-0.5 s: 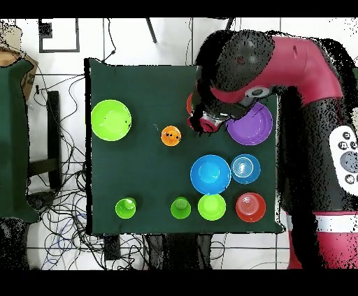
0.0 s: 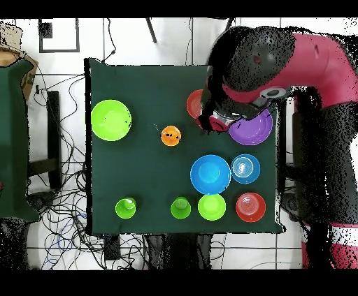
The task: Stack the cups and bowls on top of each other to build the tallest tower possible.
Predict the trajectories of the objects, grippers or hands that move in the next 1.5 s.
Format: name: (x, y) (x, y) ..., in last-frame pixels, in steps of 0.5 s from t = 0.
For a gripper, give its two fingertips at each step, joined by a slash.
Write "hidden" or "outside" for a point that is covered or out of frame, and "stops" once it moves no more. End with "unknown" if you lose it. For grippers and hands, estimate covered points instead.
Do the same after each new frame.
gripper: (211, 132)/(218, 121) (217, 130)/(224, 118) (219, 124)/(226, 113) (213, 123)/(220, 111)

